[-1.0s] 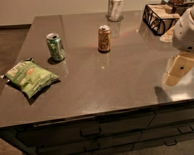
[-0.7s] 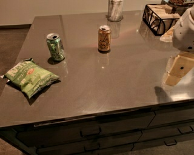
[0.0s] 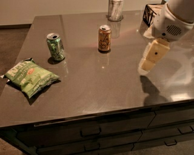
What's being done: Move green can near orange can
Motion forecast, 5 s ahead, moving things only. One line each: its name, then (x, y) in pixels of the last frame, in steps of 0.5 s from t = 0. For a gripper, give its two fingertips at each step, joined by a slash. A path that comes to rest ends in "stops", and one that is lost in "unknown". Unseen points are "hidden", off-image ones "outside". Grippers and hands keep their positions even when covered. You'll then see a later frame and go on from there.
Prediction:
green soda can: (56, 47) (56, 47) (56, 47) (56, 47) (56, 47) (56, 47) (60, 46) (65, 44) (71, 42) (88, 45) (104, 47)
robot gripper: (142, 73)/(145, 35) (115, 63)/(124, 29) (90, 54)/(102, 23) (71, 49)/(83, 21) (61, 51)/(73, 26) (51, 53)/(63, 32) (52, 51)/(63, 34) (58, 47)/(68, 34) (64, 44)/(72, 35) (80, 46)/(89, 36) (96, 48)/(106, 38)

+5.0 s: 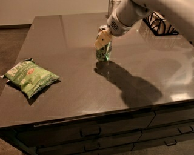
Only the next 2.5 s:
green soda can: (104, 47) (109, 47) (115, 47) (116, 46) (117, 45) (118, 44)
robot gripper: (96, 48)/(106, 38) (102, 48)/(111, 38) (107, 48)/(116, 38) (106, 49)/(119, 35) (105, 49)/(121, 33) (104, 50)/(122, 31)

